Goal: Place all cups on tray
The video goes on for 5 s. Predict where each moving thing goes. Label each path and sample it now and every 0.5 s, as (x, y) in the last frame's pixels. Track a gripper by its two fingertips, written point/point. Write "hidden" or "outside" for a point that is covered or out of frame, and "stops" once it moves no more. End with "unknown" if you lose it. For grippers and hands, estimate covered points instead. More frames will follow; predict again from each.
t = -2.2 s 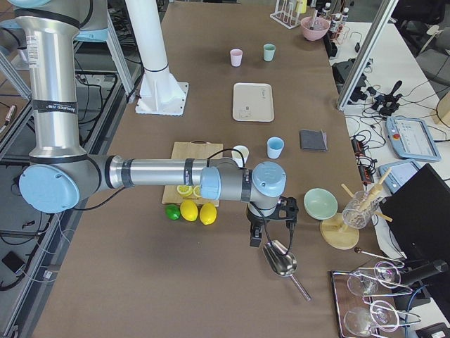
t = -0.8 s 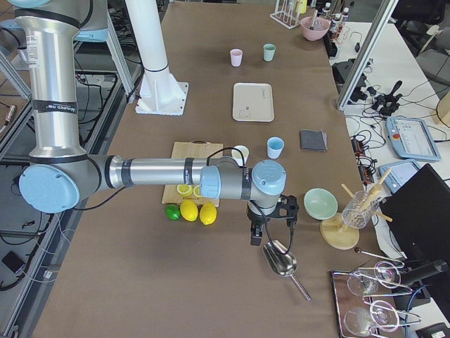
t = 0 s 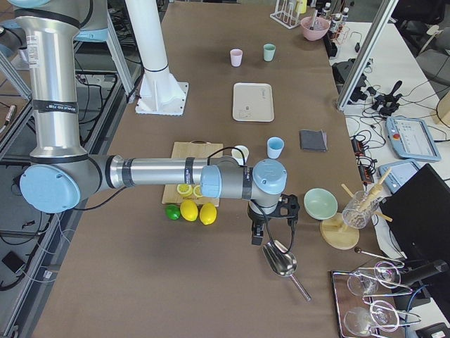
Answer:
robot's right gripper: (257, 214)/(255, 239) (256, 215)/(255, 240) (256, 214)/(255, 239) (256, 215)/(255, 240) (257, 215)/(256, 240) (258, 214)/(256, 239) (257, 214)/(256, 239) (258, 213)/(257, 238) (270, 198)/(273, 222) (282, 169)/(285, 189) (273, 151)/(276, 170)

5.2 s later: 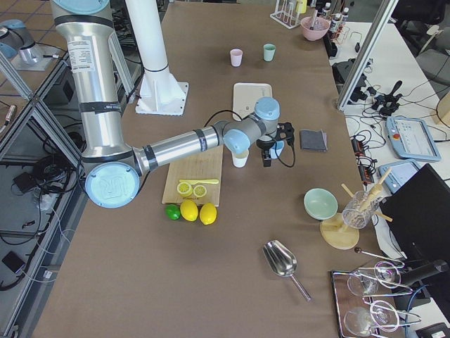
cream cup: (240, 156) (240, 156) (240, 156) (240, 156) (244, 145) (249, 135) (251, 122) (247, 106) stops
robot's left gripper: outside outside outside outside outside outside outside (264, 5)/(264, 9) (256, 14)/(256, 18) (254, 17)/(254, 21) (251, 20)/(251, 24)
robot's right gripper: (264, 147)/(267, 165) (248, 145)/(250, 161) (242, 150)/(243, 166) (238, 151)/(240, 167) (239, 159)/(239, 162) (245, 149)/(245, 150) (255, 120)/(255, 121) (248, 104)/(248, 105) (240, 103)/(240, 103) (242, 104)/(242, 104) (244, 107)/(244, 108)

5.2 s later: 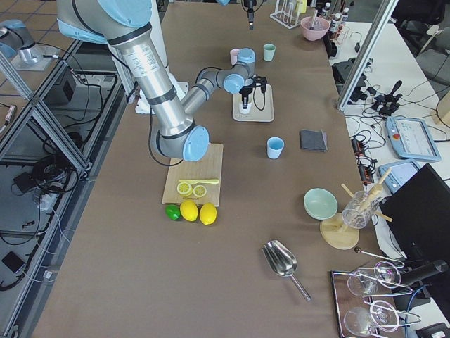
pink cup: (236, 58) (236, 58) (236, 58) (236, 58) (237, 57) (237, 57) (239, 61) (240, 68) (242, 76) (243, 79) (243, 83)
robot's left gripper: (250, 23)/(250, 27) (246, 27)/(246, 32) (239, 36)/(239, 42) (234, 45)/(234, 51) (234, 48)/(234, 53) (235, 52)/(235, 52) (242, 51)/(242, 51) (242, 58)/(242, 58) (240, 69)/(240, 69) (241, 73)/(241, 74) (242, 77)/(242, 77)
robot's right gripper: (244, 108)/(244, 108) (249, 98)/(248, 106) (255, 87)/(253, 101) (263, 88)/(261, 102) (266, 94)/(264, 109) (267, 108)/(267, 124) (268, 121)/(269, 137) (270, 129)/(271, 144) (273, 133)/(273, 149) (277, 138)/(278, 154) (278, 140)/(280, 156)

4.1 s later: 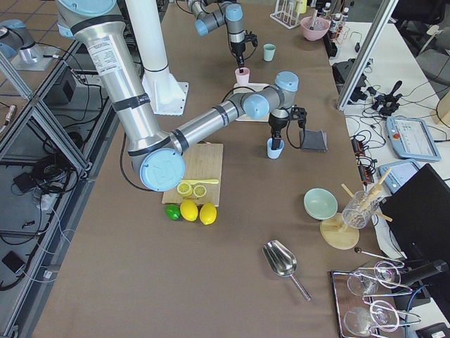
blue cup: (275, 148) (275, 148) (275, 148) (275, 148) (275, 148) (275, 148) (275, 148) (275, 148) (274, 146) (273, 139) (272, 130)
pink cup: (242, 77) (243, 80) (244, 83) (245, 85) stops
robot's left gripper: (241, 70)/(241, 71) (241, 74)/(241, 74) (242, 77)/(242, 77) (243, 78)/(243, 79) (245, 75)/(246, 80) (249, 67)/(251, 75) (252, 65)/(253, 73) (252, 64)/(254, 73) (253, 63)/(255, 72) (260, 55)/(262, 63) (271, 39)/(272, 47)
robot's right gripper: (273, 134)/(273, 149) (278, 139)/(279, 155) (278, 140)/(279, 156) (278, 141)/(279, 156) (277, 141)/(278, 156) (275, 141)/(276, 156) (274, 144)/(276, 159) (273, 146)/(275, 161) (272, 148)/(274, 160) (273, 149)/(273, 149) (273, 129)/(273, 129)

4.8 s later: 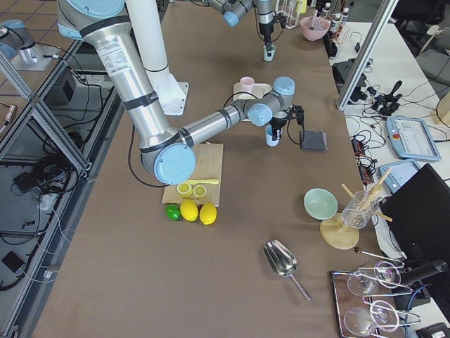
blue cup: (273, 136) (270, 123) (268, 111) (266, 98) (264, 100) (263, 102) (265, 104) stops
robot's left gripper: (267, 47)/(268, 54) (274, 33)/(273, 42) (279, 29)/(278, 38) (281, 32)/(280, 40) (281, 32)/(280, 40) (282, 32)/(280, 40) (282, 32)/(280, 40) (278, 33)/(276, 40) (273, 35)/(271, 42) (269, 41)/(267, 48) (271, 44)/(270, 46)
robot's right gripper: (274, 139)/(274, 139) (271, 117)/(271, 118) (266, 104)/(266, 104) (266, 100)/(266, 101) (269, 104)/(269, 104) (263, 105)/(263, 106) (266, 104)/(266, 105) (275, 95)/(273, 105) (281, 88)/(279, 102) (285, 85)/(283, 99) (289, 83)/(286, 98)

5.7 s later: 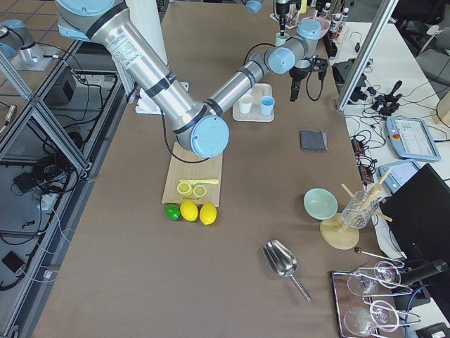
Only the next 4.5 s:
green cup: (282, 41) hidden hidden hidden hidden hidden (266, 86) stops
robot's left gripper: (281, 34)/(281, 34) (274, 54)/(274, 54) (263, 72)/(263, 72) (265, 77)/(265, 78) (265, 77)/(265, 78) (269, 54)/(270, 61) (284, 13)/(283, 20) outside outside outside
robot's right gripper: (294, 86)/(292, 101) (296, 104)/(296, 120) (296, 113)/(296, 130) (296, 114)/(296, 130) (295, 114)/(296, 130) (294, 116)/(295, 133) (283, 144)/(285, 162) (271, 189)/(273, 211) (254, 220)/(255, 244) (250, 225)/(249, 251)

